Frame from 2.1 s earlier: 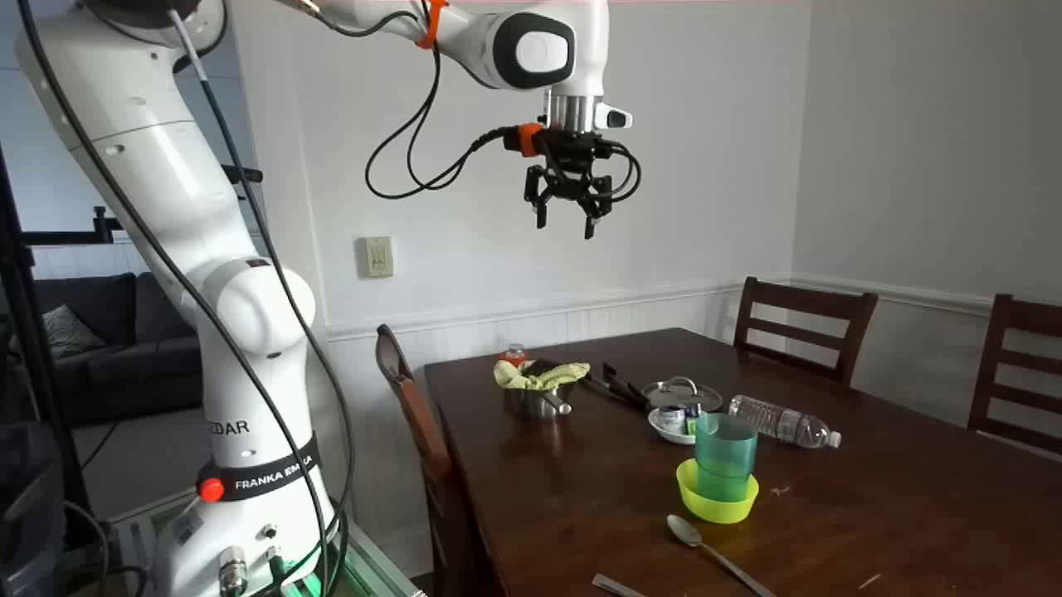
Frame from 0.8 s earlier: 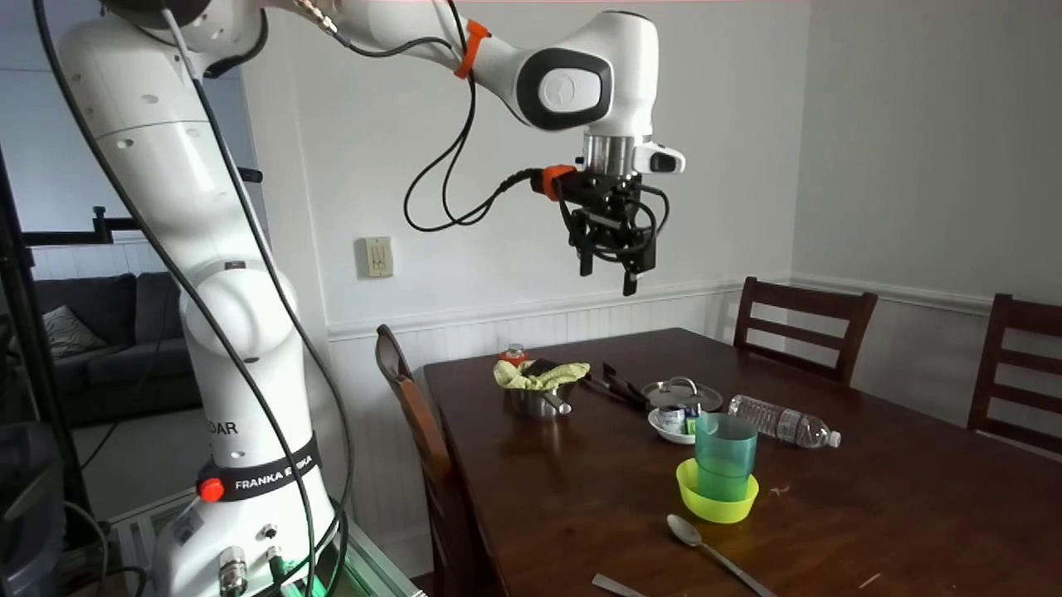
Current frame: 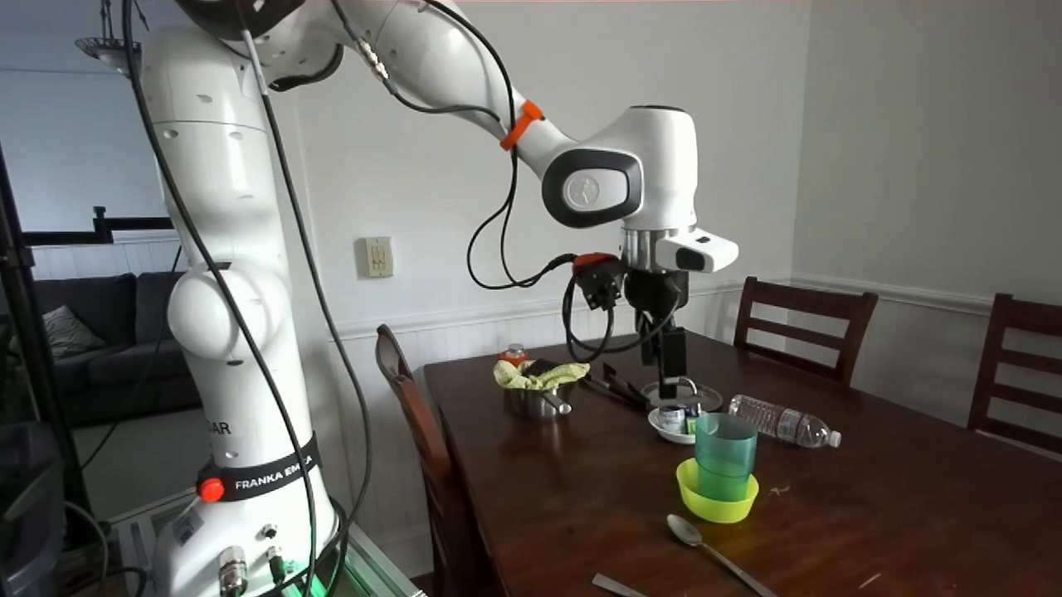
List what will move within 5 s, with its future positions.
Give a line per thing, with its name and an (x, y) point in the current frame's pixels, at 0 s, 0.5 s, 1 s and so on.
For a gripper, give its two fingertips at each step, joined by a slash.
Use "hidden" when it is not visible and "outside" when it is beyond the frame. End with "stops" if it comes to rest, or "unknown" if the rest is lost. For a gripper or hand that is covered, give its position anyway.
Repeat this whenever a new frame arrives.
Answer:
gripper: (669, 398)/(652, 367) (668, 420)/(661, 388) (660, 425)/(657, 392) (649, 485)/(658, 449) (642, 519)/(655, 480) (638, 519)/(650, 479) (657, 540)/(679, 501) (683, 569)/(709, 528) (694, 579)/(726, 544) (698, 581)/(734, 552) (699, 585)/(738, 559)

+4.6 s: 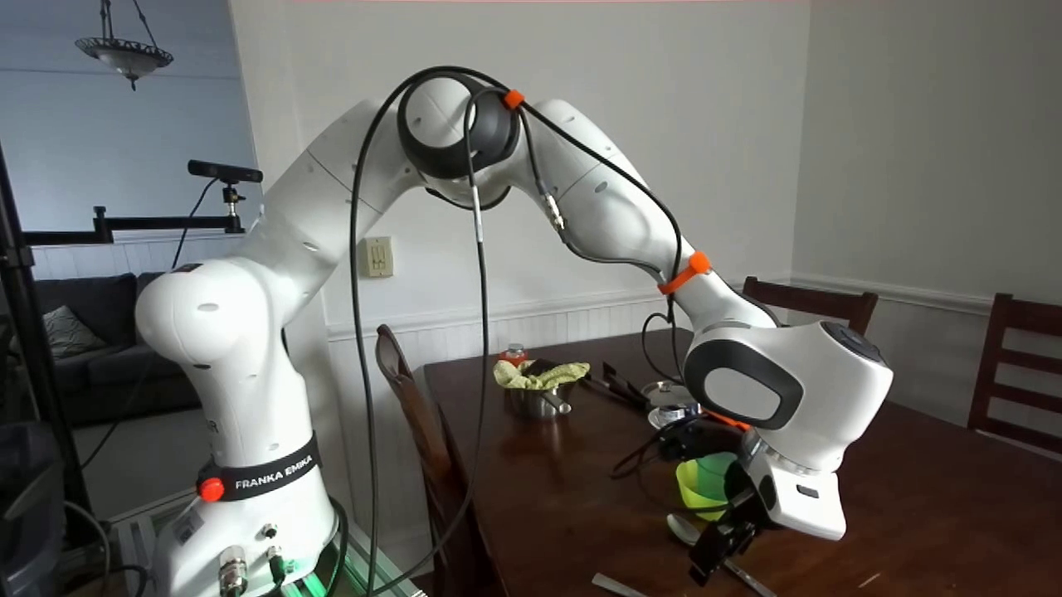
metal spoon: (717, 556) (717, 556) (717, 556) (715, 557) (711, 559) (707, 560) (705, 559) (708, 558) (718, 557) (726, 555) (735, 516)
gripper: (697, 581)/(734, 553) (700, 585)/(739, 560) (696, 587)/(735, 564) (687, 587)/(725, 563) (685, 595)/(719, 573) (694, 593)/(731, 570) (695, 581)/(734, 558) (700, 569)/(729, 553) (713, 560)/(720, 556) (723, 562)/(727, 559) (730, 539)/(733, 536)

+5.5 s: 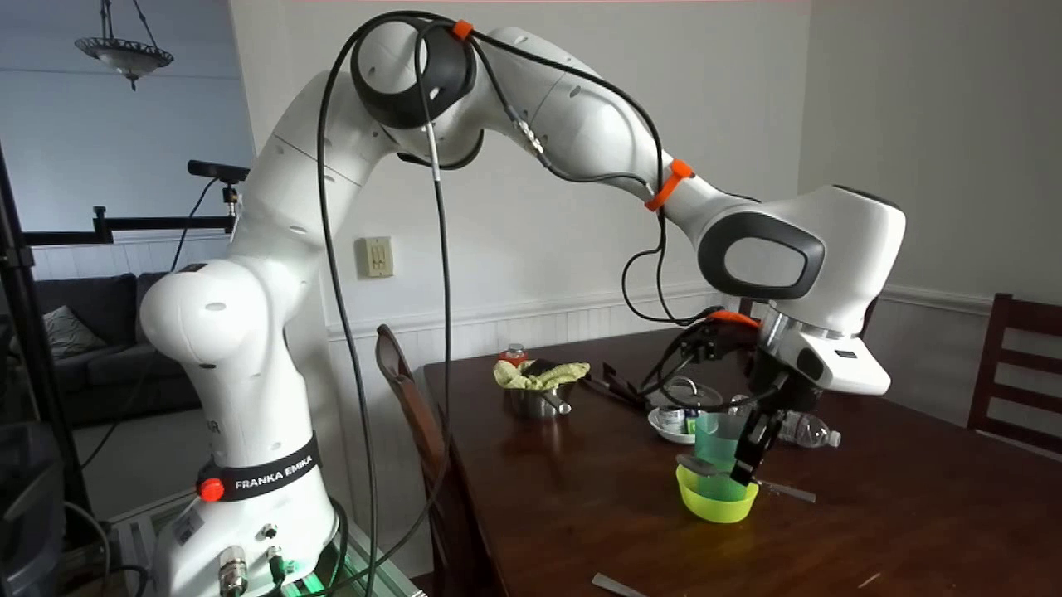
metal spoon: (743, 479) (736, 464) (732, 448) (729, 432) (727, 420) stops
gripper: (740, 485)/(742, 482) (733, 462)/(735, 459) (735, 457)/(737, 454) (740, 433)/(741, 430) (732, 421)/(733, 418) (732, 422)/(733, 419) (731, 424)/(732, 421) (734, 425)/(736, 422) (739, 419)/(740, 416) (735, 415)/(737, 412) (730, 416)/(732, 413)

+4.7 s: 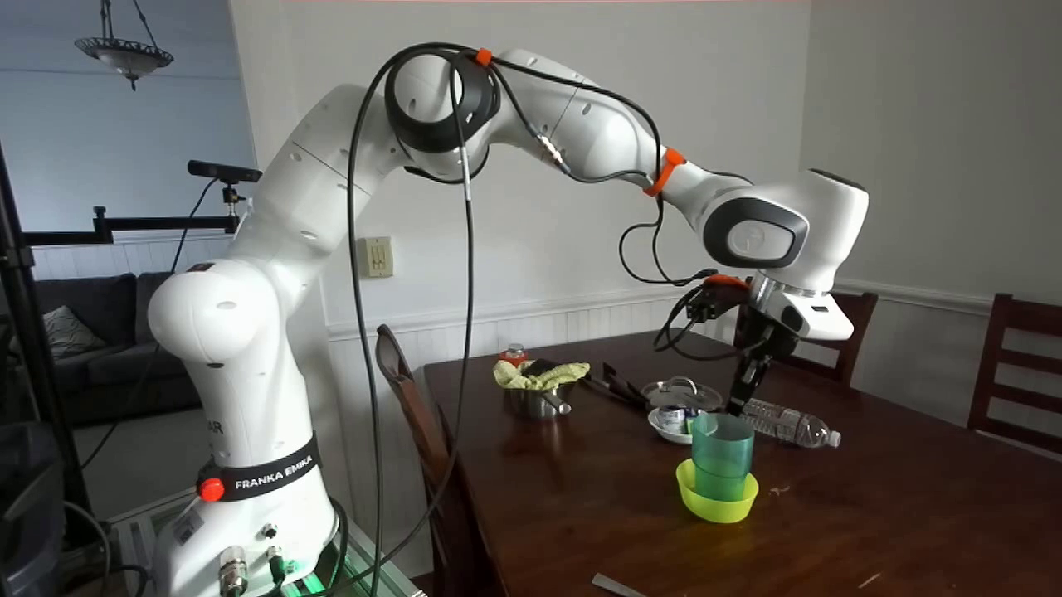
metal spoon: (727, 413) (723, 415) (720, 418) (713, 421) (712, 423) (692, 426) (662, 459) (648, 475) stops
gripper: (733, 415)/(734, 412) (730, 416)/(732, 413) (728, 419)/(729, 416) (720, 424)/(721, 421) (719, 425)/(721, 421) (715, 431)/(725, 416) (718, 427)/(720, 424) (717, 423)/(722, 415) (682, 399)/(700, 386) (668, 400)/(688, 386) (639, 425)/(667, 413)

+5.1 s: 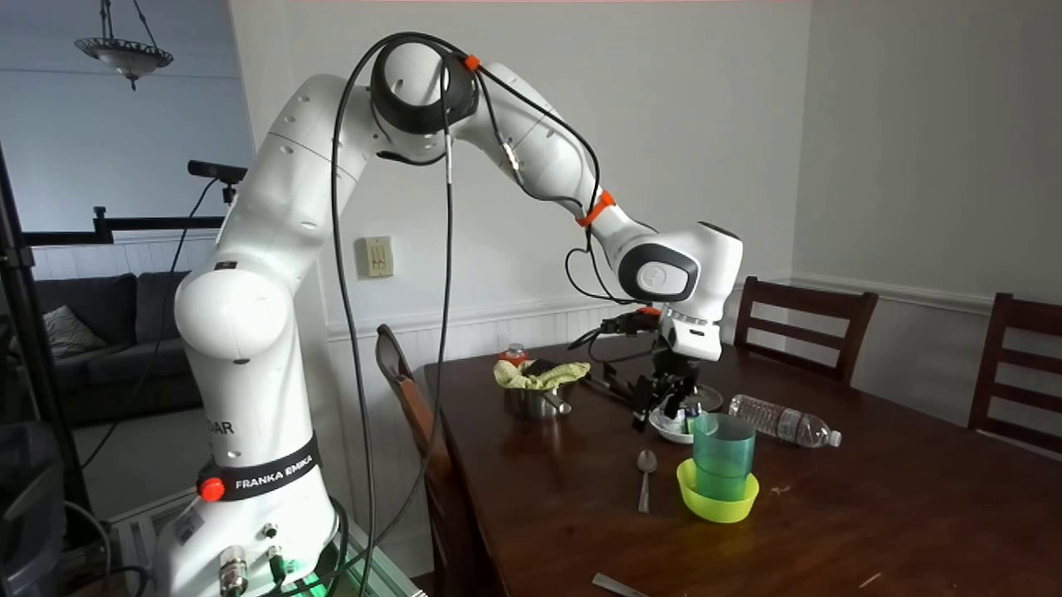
metal spoon: (645, 478) (645, 478) (645, 478) (645, 478) (643, 480) (640, 483) (639, 460) (639, 434) (655, 399) (667, 381) (691, 392)
gripper: (639, 430)/(668, 418) (628, 452)/(663, 439) (628, 467)/(665, 454) (625, 482)/(656, 472) (629, 484)/(648, 479) (637, 483)/(641, 482) (639, 470)/(642, 469) (633, 433)/(637, 433) (652, 398)/(656, 397) (664, 376)/(667, 375) (694, 393)/(696, 391)

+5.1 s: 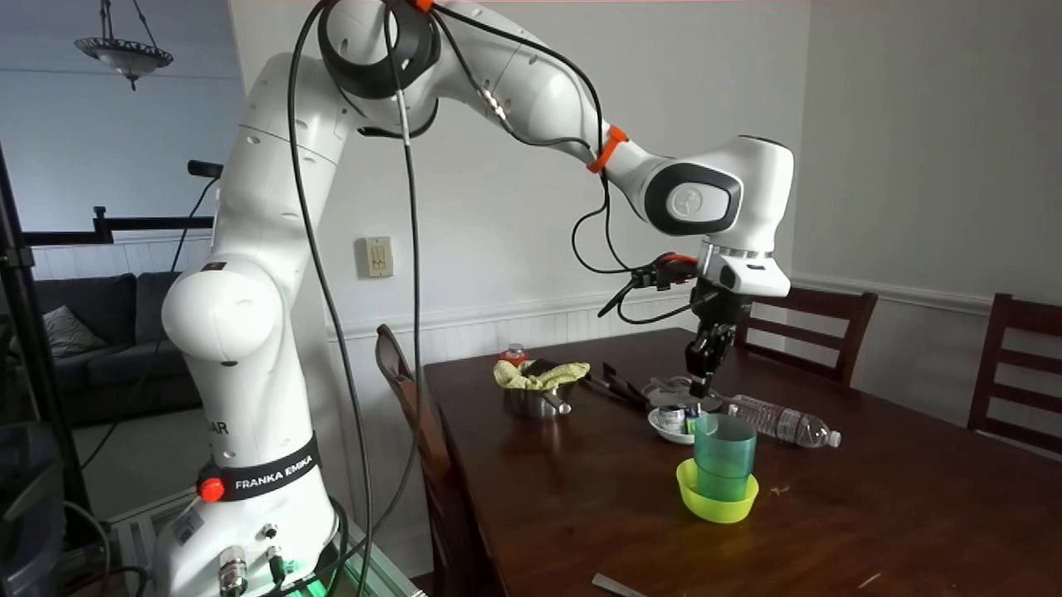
metal spoon: (699, 396) (700, 403) (707, 409) (715, 415) (720, 420) stops
gripper: (698, 397)/(700, 395) (700, 402)/(702, 400) (716, 421)/(717, 419) (723, 419)/(724, 417) (722, 421)/(723, 419) (719, 422)/(721, 420) (720, 423)/(722, 421) (719, 429)/(726, 418) (720, 425)/(734, 405) (714, 408)/(728, 389) (672, 428)/(688, 405)

